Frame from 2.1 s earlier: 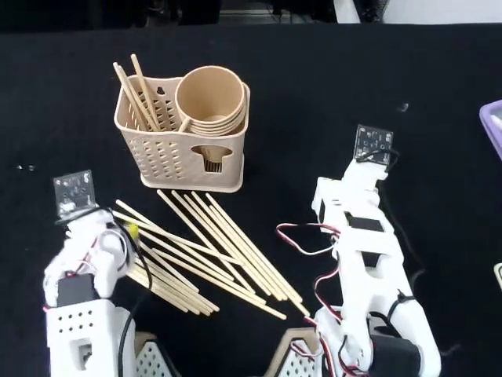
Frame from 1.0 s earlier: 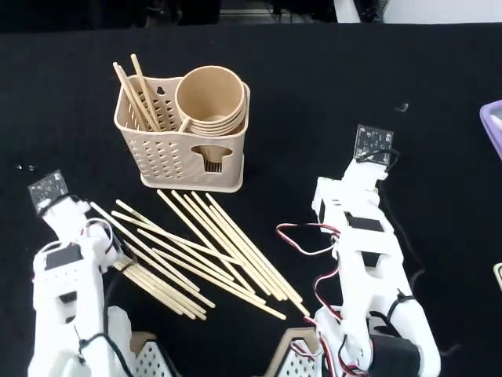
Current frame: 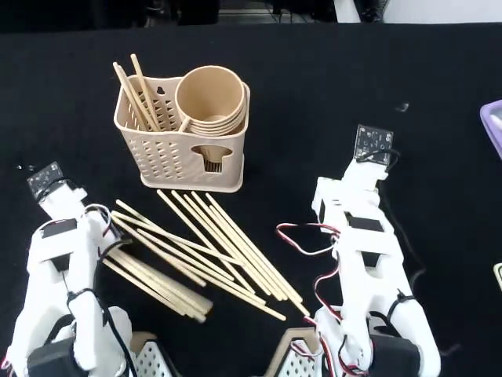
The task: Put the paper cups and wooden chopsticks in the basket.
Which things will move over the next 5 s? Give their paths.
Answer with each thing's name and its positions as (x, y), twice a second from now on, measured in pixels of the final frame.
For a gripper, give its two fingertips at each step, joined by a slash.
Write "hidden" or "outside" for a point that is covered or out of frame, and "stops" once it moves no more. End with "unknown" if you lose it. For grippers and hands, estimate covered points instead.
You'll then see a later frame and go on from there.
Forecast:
wooden chopstick: (132, 279) (119, 276) (113, 258) (118, 262) stops
wooden chopstick: (142, 280) (124, 276) (109, 251) (70, 215) (73, 213) (76, 210) (84, 190) (102, 143) (119, 96) (124, 75) (122, 72)
wooden chopstick: (151, 282) (126, 273) (112, 252) (72, 214) (75, 211) (78, 208) (86, 188) (104, 141) (122, 95) (127, 75) (125, 74)
wooden chopstick: (155, 273) (122, 263) (124, 245) (166, 246) (155, 251) (145, 256) (139, 259) stops
wooden chopstick: (177, 238) (177, 238) (177, 240) (174, 248) stops
left gripper: (104, 251)/(117, 240) (99, 231)/(107, 225) (78, 204)/(86, 199) (35, 181)/(42, 176) (37, 172)/(44, 166) (39, 162)/(47, 157) (48, 135)/(56, 129) (64, 81)/(73, 75) (81, 26)/(91, 22) (89, 10)/(105, 5) (92, 20)/(117, 14)

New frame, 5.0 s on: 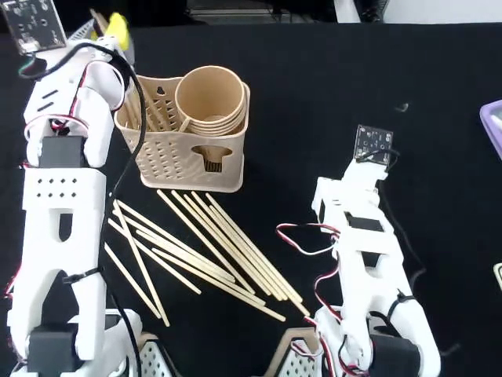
wooden chopstick: (118, 262) (118, 262) (118, 262) (118, 262) (117, 263) (116, 263) (115, 261) (114, 263) (111, 273) stops
wooden chopstick: (122, 72) (135, 102) (138, 108) stops
wooden chopstick: (125, 74) (139, 103) (142, 109) stops
wooden chopstick: (139, 259) (139, 259) (139, 259) (139, 259) (132, 265) (125, 271) (123, 268) (121, 268) (117, 268) (116, 263) (116, 263)
wooden chopstick: (146, 249) (146, 249) (146, 249) (146, 249) (134, 256) (121, 262) (120, 261) (120, 260) (121, 261) (124, 260) (125, 258)
left gripper: (92, 20)/(117, 14) (28, 58)/(65, 42) (48, 190)/(79, 173) (92, 238)/(122, 219) (100, 243)/(124, 226) (99, 244)/(116, 230) (95, 237)/(108, 227) (87, 227)/(98, 218) (82, 232)/(96, 221) (76, 226)/(95, 212) (74, 227)/(102, 209)
right gripper: (342, 214)/(351, 215) (342, 214)/(351, 215) (321, 217)/(330, 217) (313, 218)/(322, 218) stops

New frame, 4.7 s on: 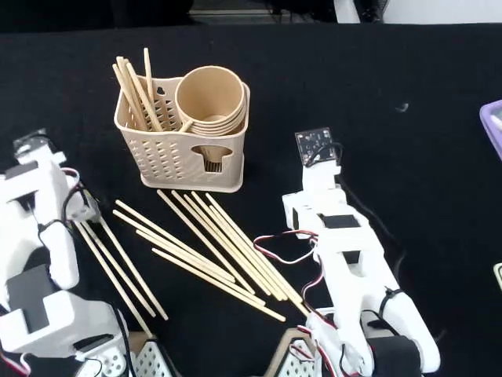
wooden chopstick: (111, 276) (112, 276) (115, 273) (102, 273) (89, 247) (89, 230) (75, 198) (77, 125) (97, 92) (119, 99) (140, 105)
wooden chopstick: (116, 263) (116, 263) (117, 264) (106, 265) (96, 245) (93, 222) (75, 188) (81, 120) (104, 91) (125, 98) (147, 105)
wooden chopstick: (125, 258) (125, 258) (120, 265) (119, 268) (107, 245) (111, 243) (118, 241) stops
left gripper: (72, 221)/(94, 207) (75, 231)/(107, 210) (83, 233)/(102, 223) (84, 233)/(96, 227) (69, 196)/(79, 191) (60, 176)/(70, 170) (39, 140)/(49, 134) (32, 56)/(41, 50) (49, 13)/(61, 7) (74, 13)/(89, 8) (98, 13)/(117, 9)

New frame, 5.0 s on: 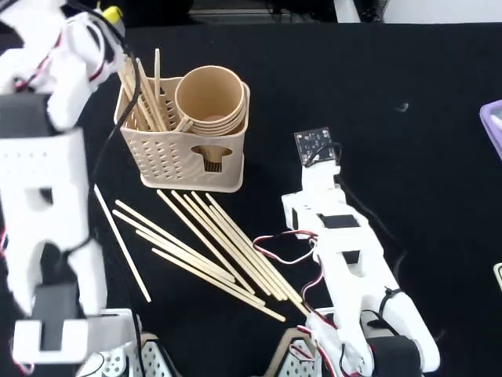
wooden chopstick: (254, 247) (254, 248) (254, 249) (253, 250) (251, 250) (248, 251) (246, 251) (246, 252) (254, 250) (263, 256) (266, 261)
wooden chopstick: (260, 261) (259, 261) (259, 261) (259, 262) (258, 263) (257, 264) (256, 265) (256, 265) (263, 258) (273, 263) (276, 268)
left gripper: (98, 13)/(117, 9) (90, 93)/(105, 88) (82, 174)/(94, 167) (76, 238)/(85, 231) stops
right gripper: (311, 218)/(321, 218) (291, 229)/(303, 224) (270, 240)/(286, 230) (251, 251)/(269, 236) (248, 253)/(266, 238) (244, 254)/(263, 240) (242, 257)/(260, 243) (244, 260)/(258, 249) (254, 256)/(263, 248) (263, 261)/(270, 254) (265, 265)/(272, 258)

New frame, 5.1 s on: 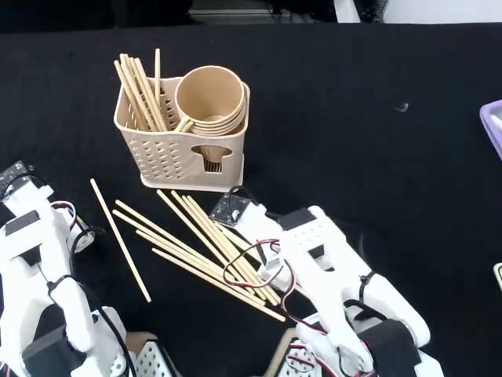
wooden chopstick: (267, 262) (267, 240) (248, 189) (206, 120) (168, 95) (130, 69) (135, 86) (143, 102) stops
wooden chopstick: (276, 269) (275, 248) (256, 198) (213, 131) (175, 106) (136, 82) (146, 100) (163, 110) stops
right gripper: (265, 265)/(272, 258) (263, 243)/(271, 236) (245, 197)/(255, 191) (204, 135)/(217, 131) (162, 103)/(176, 98) (120, 72)/(135, 65) (124, 83)/(151, 68) (160, 122)/(190, 105) (202, 227)/(227, 209) (222, 258)/(246, 240) (221, 259)/(245, 241)

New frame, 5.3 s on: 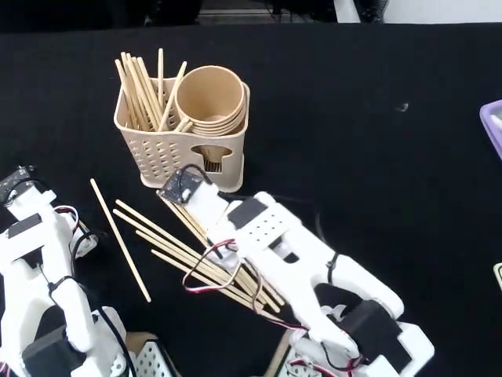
wooden chopstick: (206, 242) (205, 243) (198, 251) stops
wooden chopstick: (219, 247) (220, 249) (227, 258) (234, 261) stops
wooden chopstick: (231, 257) (231, 256) (236, 264) (263, 262) (296, 254) (298, 253) (297, 251) (297, 251) (297, 251) (295, 254) (292, 258)
wooden chopstick: (236, 251) (235, 253) (240, 260) (269, 259) (302, 251) (307, 248) (310, 243) (310, 243) (307, 245) (303, 252) (300, 257)
right gripper: (217, 258)/(242, 241) (217, 262)/(238, 247) (227, 265)/(239, 254) (257, 262)/(267, 253) (294, 255)/(305, 245) (294, 257)/(312, 243) (289, 256)/(312, 238) (289, 258)/(311, 240) (289, 260)/(308, 245) (289, 261)/(304, 249) (289, 262)/(300, 252)

